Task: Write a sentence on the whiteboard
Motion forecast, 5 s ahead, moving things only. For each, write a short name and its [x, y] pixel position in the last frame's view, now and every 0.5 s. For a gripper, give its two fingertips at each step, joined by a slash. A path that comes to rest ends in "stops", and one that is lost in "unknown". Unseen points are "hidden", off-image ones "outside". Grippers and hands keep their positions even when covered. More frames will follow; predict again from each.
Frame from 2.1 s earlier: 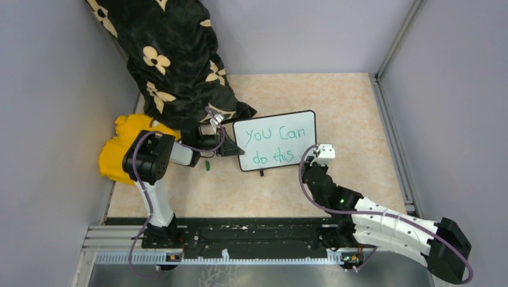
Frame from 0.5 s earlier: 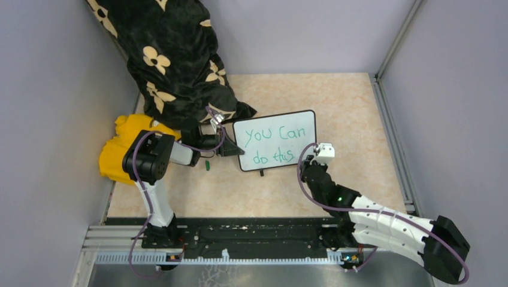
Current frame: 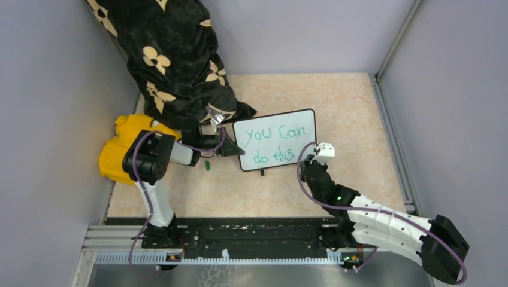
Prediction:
white marker pen: [306, 163] [305, 162] [305, 161] [302, 159] [305, 159] [307, 159] [309, 156] [309, 153] stops
robot's left gripper: [244, 152]/[244, 152] [244, 152]/[244, 153] [243, 151]/[244, 155] [221, 130]/[230, 133] [202, 133]/[217, 130] [191, 154]/[209, 148] [197, 158]/[217, 154] [197, 165]/[217, 160] [203, 167]/[218, 164] [203, 166]/[215, 164] [203, 166]/[213, 164]
robot's right gripper: [304, 161]/[306, 162] [305, 159]/[307, 160] [301, 157]/[303, 157] [299, 156]/[301, 155] [301, 154]/[304, 154] [304, 154]/[306, 154] [304, 154]/[306, 153] [306, 148]/[308, 148] stops

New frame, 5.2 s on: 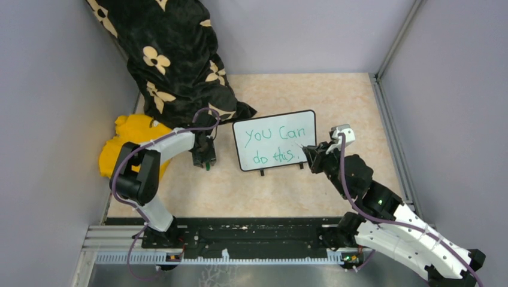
white marker pen: [309, 151] [309, 151] [308, 151] [308, 151] [308, 148] [298, 127] [289, 111] [276, 106] [263, 105] [259, 106] [259, 107]
green marker cap: [207, 165] [207, 165] [206, 166] [205, 164] [204, 155] [205, 110] [217, 86] [221, 78] [221, 74] [227, 76] [231, 77]
robot's left gripper: [203, 166]/[212, 165] [204, 166]/[211, 165] [205, 166]/[209, 166] [206, 166]/[208, 166] [203, 155]/[205, 155] [202, 113]/[204, 112] [220, 85]/[220, 85] [219, 71]/[218, 71] [221, 72]/[220, 71] [227, 73]/[226, 72] [232, 75]/[231, 74]
robot's right gripper: [305, 146]/[307, 146] [305, 146]/[307, 146] [305, 146]/[308, 146] [305, 146]/[308, 146] [305, 144]/[308, 144] [299, 123]/[302, 122] [286, 106]/[288, 105] [266, 106]/[268, 105] [263, 101]/[265, 100] [258, 104]/[261, 102] [258, 104]/[260, 103]

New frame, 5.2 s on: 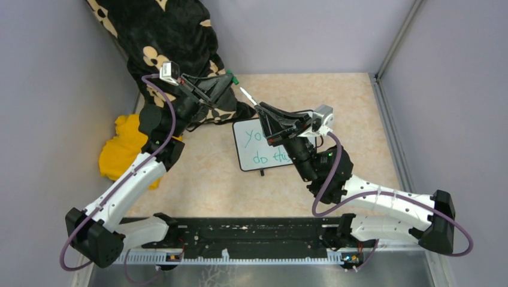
green marker cap: [233, 78] [234, 78] [235, 79] [236, 79] [236, 80] [238, 81] [241, 82] [244, 84] [246, 84] [248, 82] [251, 81]
robot's left gripper: [233, 75]/[232, 74] [234, 76]/[233, 75] [235, 76]/[234, 76] [235, 77]/[235, 76] [236, 77]/[236, 76] [238, 78]/[237, 78] [241, 81]/[241, 80] [245, 83]/[244, 82] [247, 83]/[246, 82] [250, 83]/[249, 82] [254, 82]/[253, 81]

